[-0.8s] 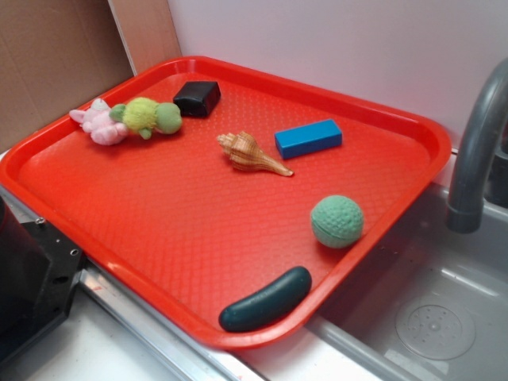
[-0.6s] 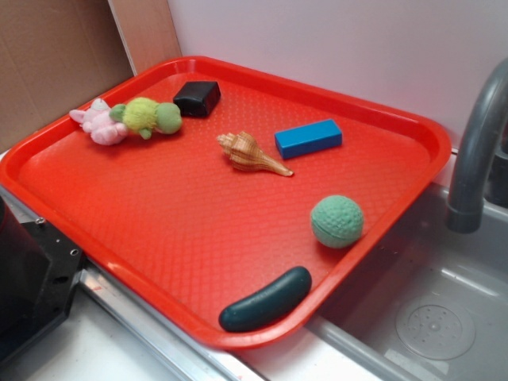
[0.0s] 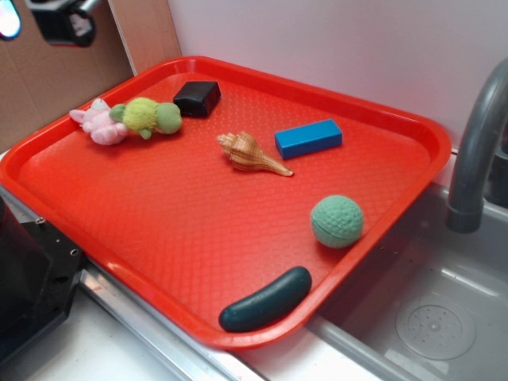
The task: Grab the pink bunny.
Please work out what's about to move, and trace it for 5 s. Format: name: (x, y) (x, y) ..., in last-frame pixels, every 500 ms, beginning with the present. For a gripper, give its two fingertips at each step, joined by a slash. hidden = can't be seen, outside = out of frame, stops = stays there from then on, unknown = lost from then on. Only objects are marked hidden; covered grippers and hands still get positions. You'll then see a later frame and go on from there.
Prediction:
pink plush bunny: (102, 124) (102, 124) (102, 124) (102, 124) (102, 124) (87, 105) (72, 87) (57, 68) (63, 63) (63, 57) (61, 53)
green plush turtle: (148, 117) (148, 117) (148, 117) (148, 117) (148, 117) (147, 123) (147, 130) (147, 136) stops
robot's right gripper: (22, 38)/(82, 44) (31, 74)/(101, 68) (33, 80)/(102, 69) (23, 100)/(85, 76) (53, 109)/(108, 89) (91, 131)/(135, 117) (94, 121)/(130, 112) (66, 67)/(110, 64) (98, 59)/(136, 68) (98, 58)/(132, 65) (93, 56)/(127, 59)

